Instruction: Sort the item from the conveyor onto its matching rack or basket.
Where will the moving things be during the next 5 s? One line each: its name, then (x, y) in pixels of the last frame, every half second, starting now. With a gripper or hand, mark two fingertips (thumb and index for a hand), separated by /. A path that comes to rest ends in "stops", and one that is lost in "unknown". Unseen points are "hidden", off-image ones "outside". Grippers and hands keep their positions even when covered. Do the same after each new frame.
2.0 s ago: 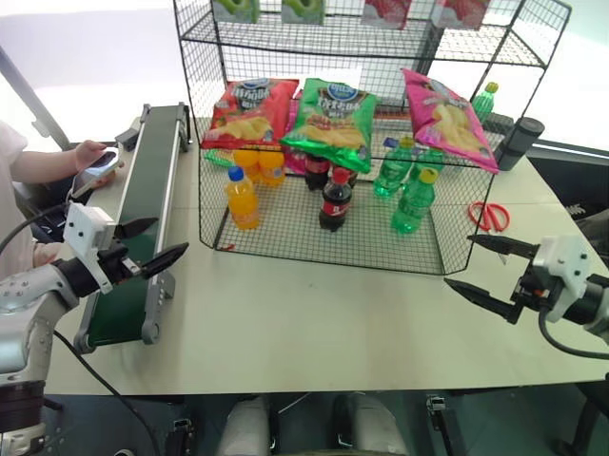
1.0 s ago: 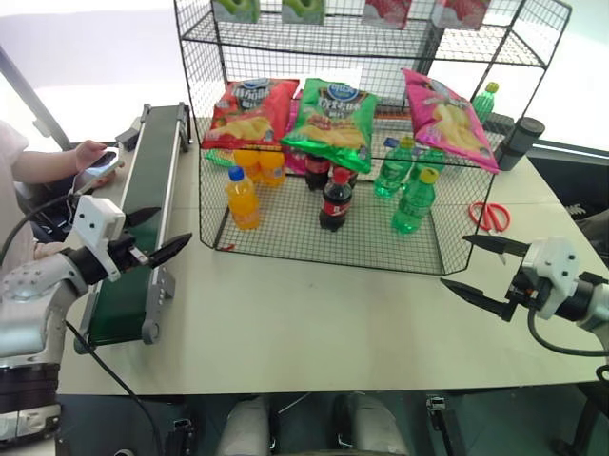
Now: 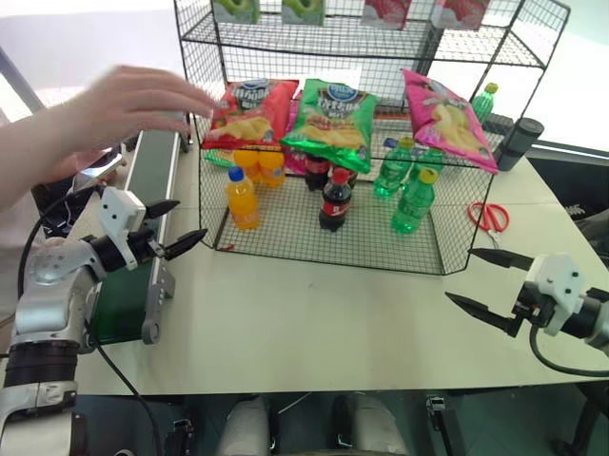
pink chip bag: (448, 121) (448, 121) (433, 127) (312, 101) (221, 67) (137, 20) (158, 118) (151, 140) (146, 162) (138, 188) (128, 219)
left gripper: (181, 201)/(208, 229) (187, 204)/(214, 231) (192, 202)/(219, 229) (194, 207)/(220, 235) (196, 214)/(223, 243) (194, 220)/(223, 251) (192, 231)/(221, 261) (171, 233)/(204, 263) (97, 233)/(144, 267) (40, 277)/(93, 296) (67, 254)/(107, 285)
right gripper: (467, 251)/(444, 292) (471, 254)/(447, 295) (471, 246)/(447, 288) (457, 244)/(434, 286) (405, 230)/(389, 274) (351, 229)/(344, 274) (335, 236)/(329, 279) (336, 236)/(329, 279) (334, 236)/(325, 278) (322, 237)/(316, 279) (318, 241)/(311, 285)
hand on the right: (189, 128)/(220, 105) (429, 83)/(433, 63) (431, 87)/(425, 72) (326, 66)/(341, 59) (208, 51)/(220, 42) (124, 40)/(129, 29) (178, 137)/(185, 125) (149, 151)/(145, 136) (60, 244)/(57, 258) (54, 249)/(50, 262) (53, 249)/(50, 262)

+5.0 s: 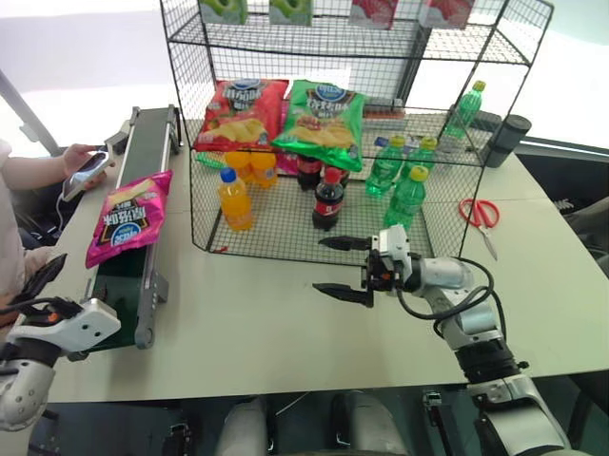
pink chip bag: (128, 219) (124, 248) (118, 246) (124, 243) (193, 246) (256, 248) (295, 254) (327, 247) (386, 221) (495, 139) (455, 136)
left gripper: (67, 254)/(107, 285) (83, 248)/(118, 279) (95, 253)/(111, 259) (110, 252)/(116, 251) (175, 254)/(180, 256) (232, 256)/(238, 258) (268, 260)/(274, 262) (271, 257)/(278, 264) (262, 243)/(270, 263) (281, 193)/(301, 223) (288, 196)/(312, 226)
right gripper: (318, 241)/(311, 285) (318, 236)/(311, 279) (320, 234)/(312, 278) (324, 233)/(317, 277) (351, 244)/(351, 277) (358, 254)/(362, 284) (352, 270)/(351, 303) (362, 281)/(358, 287) (403, 256)/(397, 260) (503, 178)/(498, 182) (501, 146)/(500, 141)

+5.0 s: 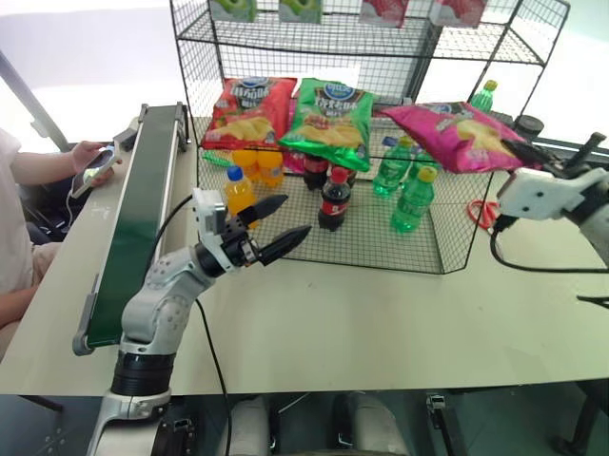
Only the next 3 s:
pink chip bag: (455, 136) (439, 112) (431, 124) (437, 114) (440, 108) (437, 115) (438, 121)
left gripper: (288, 196)/(312, 226) (286, 200)/(313, 231) (287, 203)/(315, 232) (294, 208)/(321, 239) (293, 210)/(321, 241) (293, 207)/(321, 238) (298, 208)/(326, 241)
right gripper: (501, 146)/(500, 141) (475, 122)/(474, 115) (453, 150)/(494, 97) (450, 142)/(474, 116) (467, 125)/(468, 121) (446, 152)/(478, 105) (419, 180)/(445, 131)

